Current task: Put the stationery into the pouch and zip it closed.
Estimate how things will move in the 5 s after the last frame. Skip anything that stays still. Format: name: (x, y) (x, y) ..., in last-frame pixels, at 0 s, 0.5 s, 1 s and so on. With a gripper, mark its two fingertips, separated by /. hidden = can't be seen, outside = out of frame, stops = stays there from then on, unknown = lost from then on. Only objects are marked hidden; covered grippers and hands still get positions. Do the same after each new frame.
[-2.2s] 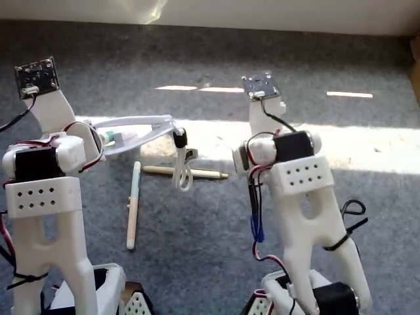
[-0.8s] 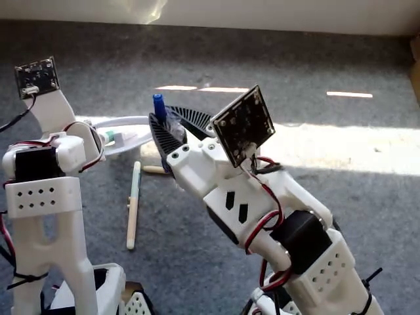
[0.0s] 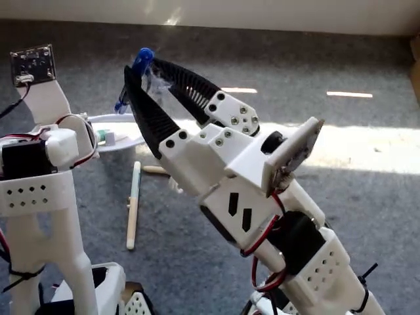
clear zipper pouch: (129, 135) (129, 136) (130, 137) (132, 139) (127, 138) (112, 136) (85, 135) (74, 133) stops
blue pen: (133, 81) (124, 100) (127, 120) (130, 137) (119, 143) (102, 144) (75, 146) (64, 147) stops
green and white stationery item: (109, 136) (109, 137) (110, 140) (111, 143) (106, 143) (92, 142) (65, 142) (54, 141) stops
left gripper: (85, 142)/(87, 135) (85, 142)/(87, 135) (86, 143)/(89, 136) (88, 144)/(91, 138) (82, 145)/(85, 139) (68, 148)/(70, 141) (44, 152)/(45, 146) (35, 154)/(35, 148) stops
right gripper: (127, 67)/(150, 60) (114, 85)/(131, 77) (120, 109)/(133, 102) (132, 129)/(149, 113) (155, 132)/(181, 107) (192, 131)/(221, 112) (188, 147)/(216, 132) (180, 162)/(206, 148) (167, 173)/(189, 159) (158, 177)/(176, 162) (156, 176)/(165, 166)

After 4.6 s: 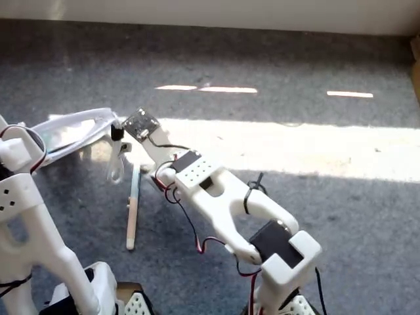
clear zipper pouch: (75, 135) (73, 135) (73, 135) (73, 134) (93, 131) (111, 131) (122, 133) (132, 136) (136, 136) stops
blue pen: (64, 147) (63, 147) (63, 147) (63, 146) (79, 142) (97, 139) (109, 140) (121, 141) (126, 141) stops
beige pen: (185, 173) hidden hidden (197, 180) (209, 185) (225, 202) (239, 217) (252, 232) (259, 238) (259, 229) (234, 199)
green and white stationery item: (54, 141) (53, 141) (53, 141) (53, 141) hidden hidden hidden (116, 138) stops
left gripper: (33, 154)/(33, 148) (33, 154)/(33, 148) (34, 154)/(34, 147) (35, 154)/(35, 147) (54, 148)/(55, 142) (71, 145)/(73, 138) (80, 144)/(82, 137) (88, 143)/(91, 136) (92, 142)/(94, 136) stops
right gripper: (156, 178)/(173, 163) (156, 176)/(163, 167) (164, 173)/(172, 165) (173, 169)/(180, 162) (190, 169)/(198, 163) (208, 184)/(217, 179) (224, 198)/(233, 194) (240, 212)/(249, 209) (247, 218)/(257, 215) (246, 205)/(257, 202) (221, 184)/(232, 179)

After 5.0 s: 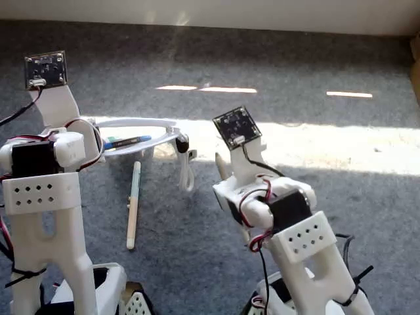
clear zipper pouch: (136, 138) (136, 138) (136, 140) (136, 140) (136, 140) (136, 140) (136, 140) (135, 141) (125, 140) (92, 136) (51, 135)
blue pen: (127, 142) (127, 142) (126, 142) (126, 142) (126, 142) (126, 142) (126, 142) (125, 143) (115, 143) (102, 143) hidden
beige pen: (234, 199) (203, 176) (167, 152) (146, 125) (142, 110) (149, 119) (144, 133) (134, 142) (120, 143) (89, 142) (60, 143)
green and white stationery item: (117, 139) (117, 139) (116, 140) (116, 140) (116, 140) (116, 140) (116, 140) (115, 140) (108, 140) (77, 140) (36, 144)
left gripper: (93, 145)/(95, 138) (93, 145)/(95, 138) (92, 146)/(95, 140) (92, 146)/(94, 140) (92, 146)/(94, 140) (92, 146)/(94, 140) (92, 146)/(94, 140) (91, 147)/(94, 140) (82, 148)/(84, 141) (51, 152)/(51, 146) (16, 161)/(14, 155)
right gripper: (221, 184)/(232, 179) (191, 168)/(203, 162) (154, 147)/(169, 139) (133, 119)/(150, 111) (128, 101)/(145, 94) (137, 110)/(151, 103) (140, 121)/(154, 109) (147, 131)/(159, 118) (161, 148)/(172, 138) (174, 168)/(185, 159) (165, 180)/(177, 173)

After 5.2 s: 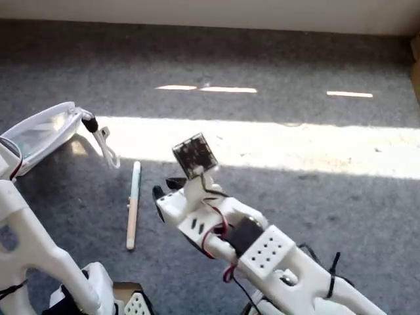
clear zipper pouch: (41, 136) (41, 136) (41, 136) (41, 136) (45, 136) (91, 127) (138, 128) (151, 137) (143, 142) (140, 141) (136, 141)
blue pen: hidden hidden hidden hidden hidden (108, 121) (125, 125) (137, 136) (128, 147) (125, 147) (122, 148)
beige pen: hidden hidden hidden hidden hidden (112, 121) (130, 127) (143, 138) (133, 148) (130, 148) (127, 148)
pastel blue and pink pen: (133, 205) (133, 205) (135, 206) (136, 206) (150, 207) (185, 198) (222, 208) (240, 223) (240, 225) (243, 231) (245, 236)
green and white stationery item: (27, 146) (27, 146) (27, 146) (27, 146) hidden (98, 118) (117, 120) (131, 131) (120, 143) (118, 143) (116, 144)
left gripper: (9, 165)/(7, 158) (9, 165)/(7, 158) (9, 165)/(7, 158) (9, 165)/(7, 158) (12, 163)/(10, 156) (52, 142)/(53, 136) (94, 133)/(96, 126) (105, 139)/(108, 133) (96, 145)/(99, 138) (93, 145)/(96, 139) (90, 146)/(93, 139)
right gripper: (156, 188)/(167, 181) (129, 192)/(144, 185) (130, 194)/(143, 189) (131, 196)/(142, 194) (142, 195)/(152, 192) (178, 185)/(187, 182) (214, 191)/(224, 189) (231, 204)/(241, 202) (231, 207)/(242, 204) (233, 213)/(244, 210) (234, 219)/(246, 215)

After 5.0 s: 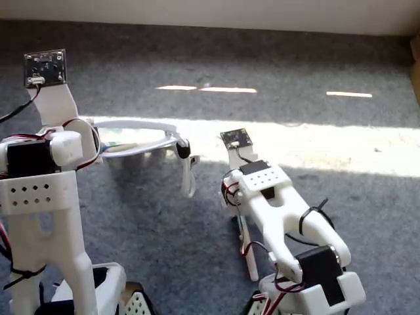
pastel blue and pink pen: (245, 236) (244, 237) (240, 226) (234, 212) (216, 195) (185, 174) (165, 154) (164, 115) (148, 100) (145, 115) (143, 129)
right gripper: (234, 219)/(246, 215) (235, 219)/(245, 216) (231, 203)/(241, 201) (225, 186)/(237, 184) (207, 168)/(221, 166) (175, 152)/(190, 148) (157, 133)/(175, 128) (161, 98)/(189, 96) (142, 85)/(165, 81) (137, 106)/(155, 99) (135, 123)/(148, 115)

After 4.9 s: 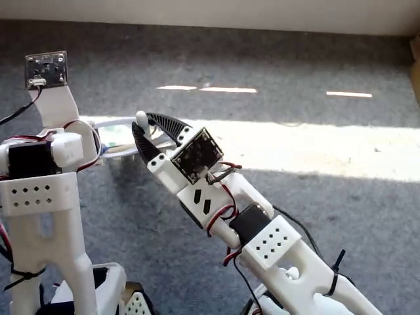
pastel blue and pink pen: (143, 127) (141, 135) (138, 142) (136, 148) stops
right gripper: (134, 123)/(148, 114) (139, 123)/(150, 116) (144, 123)/(152, 118) (149, 124)/(155, 121) (178, 140)/(182, 138) (200, 160)/(209, 156) (188, 168)/(208, 160) (178, 163)/(201, 152) (175, 154)/(198, 142) (175, 158)/(197, 147) (174, 159)/(197, 148)

